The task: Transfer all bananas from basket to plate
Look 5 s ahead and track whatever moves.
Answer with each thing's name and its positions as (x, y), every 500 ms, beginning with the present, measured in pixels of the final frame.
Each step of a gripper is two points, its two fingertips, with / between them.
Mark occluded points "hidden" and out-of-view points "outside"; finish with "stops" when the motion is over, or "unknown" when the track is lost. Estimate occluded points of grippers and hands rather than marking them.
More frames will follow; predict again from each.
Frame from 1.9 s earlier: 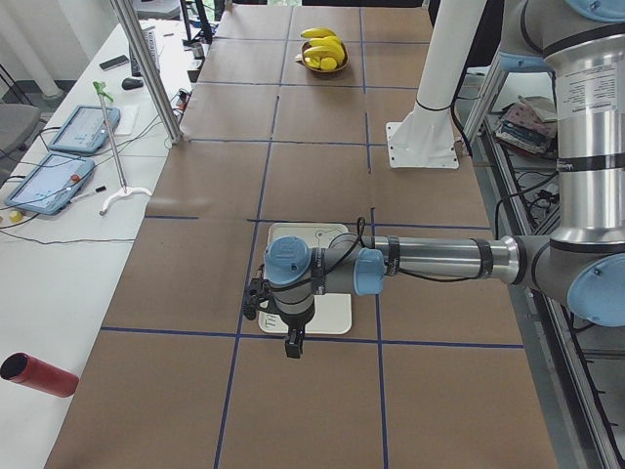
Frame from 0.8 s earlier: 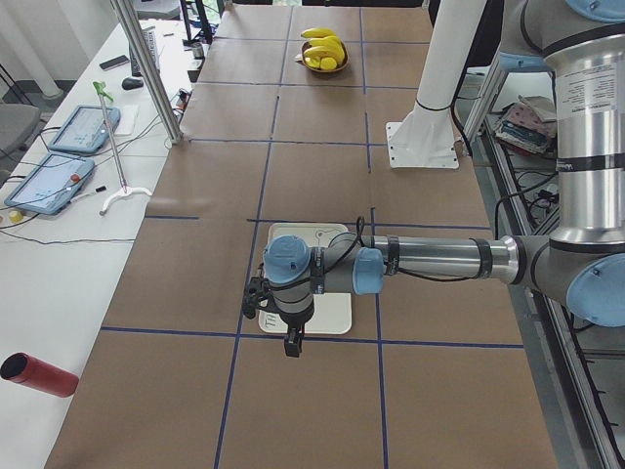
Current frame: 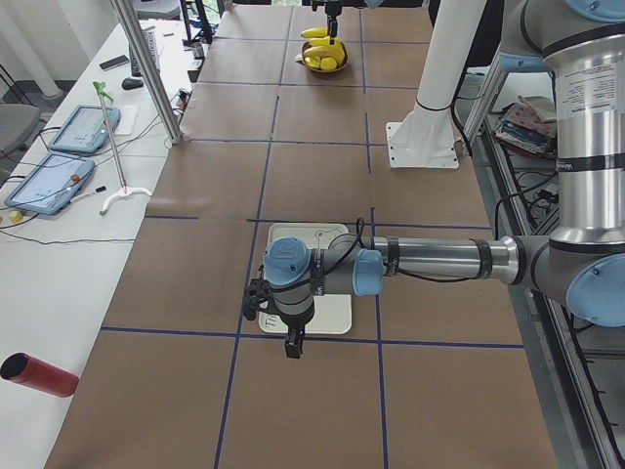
yellow banana: (324, 53) (324, 53) (324, 53) (324, 52) (319, 58) (314, 65) (310, 75) (314, 98) (317, 121) stops
robot's left gripper: (298, 352)/(305, 317) (298, 351)/(305, 316) (298, 351)/(305, 316) (298, 351)/(305, 316) (296, 348)/(304, 313) (270, 325)/(282, 292) (251, 275)/(262, 245) (260, 215)/(266, 187) (280, 156)/(283, 130) (297, 136)/(298, 111) (309, 132)/(309, 109)
robot's right gripper: (332, 49)/(329, 41) (331, 57)/(329, 48) (332, 59)/(330, 51) (331, 58)/(330, 53) (331, 49)/(329, 45) (319, 60)/(318, 58) (318, 89)/(318, 88) (324, 119)/(324, 119) (325, 130)/(325, 131) stops

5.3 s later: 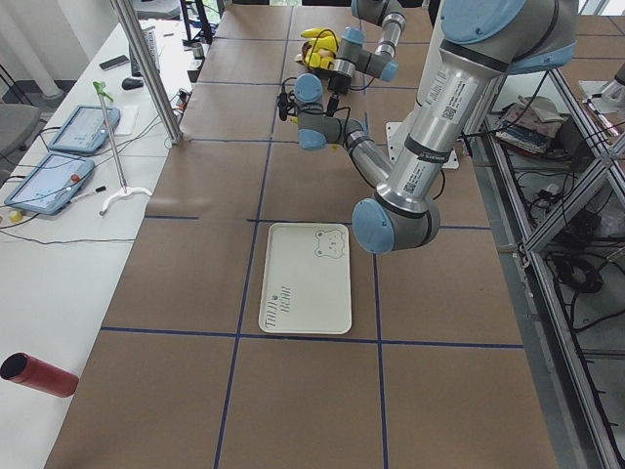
yellow banana: (317, 123) (315, 129) (312, 134) (308, 163) (302, 215) (296, 268) (296, 282) (296, 295) (296, 308) stops
robot's left gripper: (311, 133)/(311, 111) (312, 128)/(312, 119) (309, 130)/(309, 122) (291, 167)/(290, 159) (278, 228)/(275, 219) (287, 278)/(284, 269) (289, 303)/(286, 294) (284, 315)/(280, 290) (274, 305)/(273, 276) (271, 297)/(271, 268) (271, 295)/(271, 267)
robot's right gripper: (326, 130)/(325, 131) (325, 131)/(325, 131) (324, 124)/(325, 125) (314, 115)/(317, 112) (304, 101)/(308, 92) (301, 86)/(302, 75) (300, 82)/(300, 71) (303, 78)/(304, 66) (320, 57)/(319, 45) (329, 43)/(331, 32) (327, 44)/(332, 35)

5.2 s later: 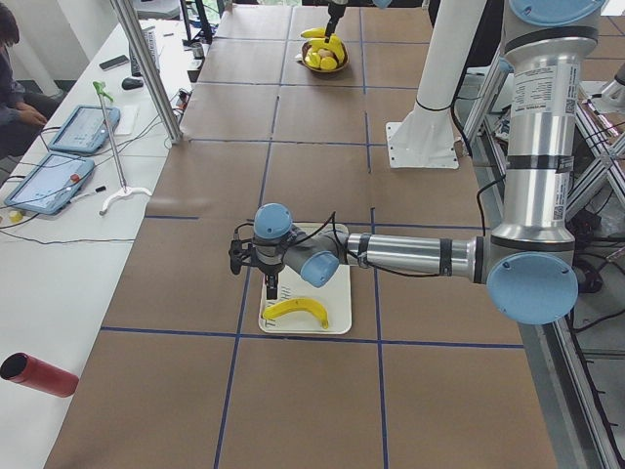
yellow banana: (328, 45) (328, 45) (328, 45) (328, 44) (328, 41) (325, 50) (318, 72) (314, 91) (314, 105) hidden hidden
robot's left gripper: (271, 295)/(271, 266) (271, 294)/(271, 266) (271, 295)/(271, 266) (271, 295)/(271, 266) (271, 294)/(271, 266) (267, 284)/(268, 256) (261, 234)/(261, 207) (277, 165)/(272, 141) (287, 131)/(283, 107) (300, 121)/(296, 98) (305, 120)/(302, 98)
robot's right gripper: (328, 46)/(333, 36) (333, 52)/(338, 41) (334, 55)/(338, 45) (334, 54)/(336, 49) (337, 46)/(339, 42) (329, 51)/(330, 49) (319, 73)/(321, 71) (322, 101)/(323, 100) (322, 115)/(323, 113) stops

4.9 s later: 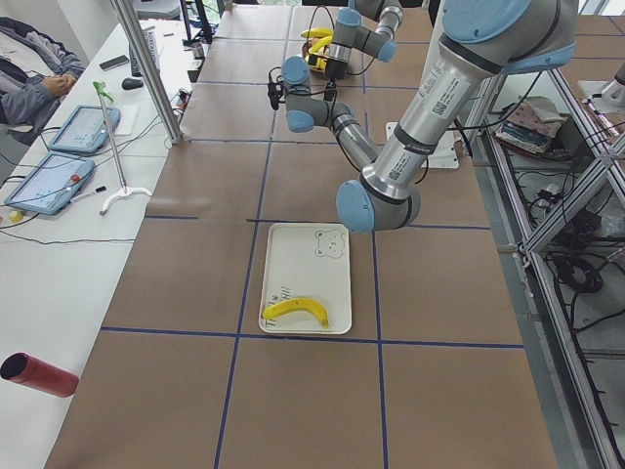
yellow banana: hidden hidden hidden hidden (293, 145) (292, 170) (290, 218) (288, 266) (288, 286) stops
robot's left gripper: (305, 120)/(301, 97) (306, 120)/(303, 99) (306, 114)/(304, 104) (305, 115)/(304, 105) (292, 135)/(290, 126) (266, 184)/(262, 174) (273, 245)/(266, 236) (278, 283)/(270, 275) (277, 299)/(269, 290) (277, 303)/(261, 282) (278, 262)/(265, 236)
robot's right gripper: (324, 117)/(325, 116) (324, 117)/(325, 116) (324, 117)/(325, 116) (323, 114)/(325, 111) (313, 103)/(316, 101) (303, 93)/(308, 86) (304, 70)/(305, 59) (304, 63)/(305, 51) (305, 62)/(305, 51) (304, 59)/(305, 48) (311, 45)/(309, 33)

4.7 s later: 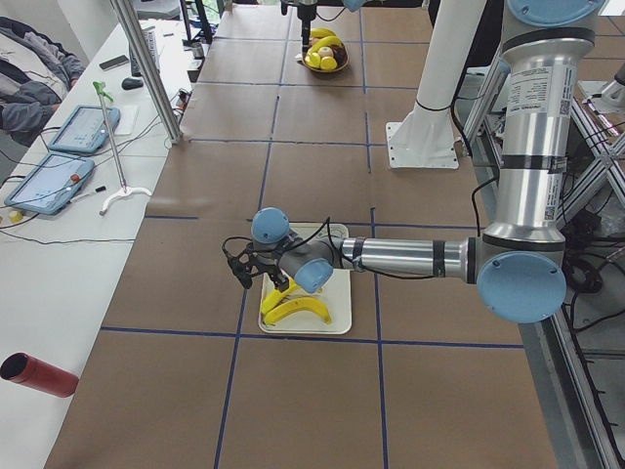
yellow banana: (325, 43) (325, 43) (325, 43) (325, 43) (325, 43) (325, 43) (325, 43) (324, 41) (321, 38) (317, 36) (307, 51)
robot's left gripper: (278, 288)/(261, 265) (279, 247)/(271, 220) (279, 241)/(275, 214) (279, 241)/(275, 214) (279, 241)/(275, 214) (280, 241)/(275, 214) (280, 242)/(275, 214) (280, 242)/(275, 214) (279, 241)/(275, 214) (278, 236)/(275, 208) (272, 218)/(270, 191)
robot's right gripper: (305, 55)/(306, 43) (320, 38)/(317, 25) (330, 37)/(326, 26) (330, 44)/(325, 35) (330, 46)/(324, 37) (330, 47)/(324, 39) (330, 48)/(326, 42) (330, 49)/(327, 44) (328, 44)/(325, 41) (322, 39)/(319, 35) (308, 48)/(308, 46)

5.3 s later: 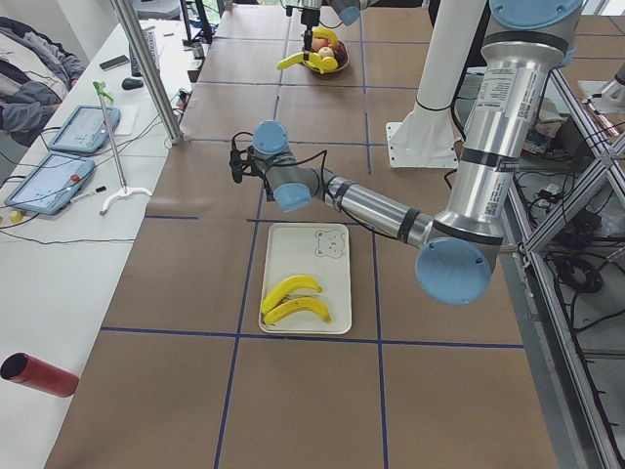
yellow banana: (301, 60) (303, 80) (310, 89) (317, 97) (318, 98) (318, 99) (314, 105) (309, 111) (305, 137) (301, 185) (298, 233)
robot's left gripper: (270, 197)/(267, 170) (279, 154)/(273, 129) (294, 130)/(286, 106) (303, 118)/(294, 95) (308, 112)/(298, 90) (312, 110)/(303, 90) (310, 105)/(306, 96) (307, 108)/(303, 99) (289, 142)/(285, 134) (280, 194)/(275, 187) (292, 245)/(286, 239)
robot's right gripper: (306, 63)/(306, 61) (309, 87)/(310, 86) (316, 97)/(316, 97) (321, 102)/(321, 103) (321, 103)/(321, 104) (321, 102)/(321, 103) (321, 101)/(321, 103) (316, 96)/(316, 97) (304, 87)/(307, 84) (302, 70)/(304, 62) (303, 62)/(303, 52)

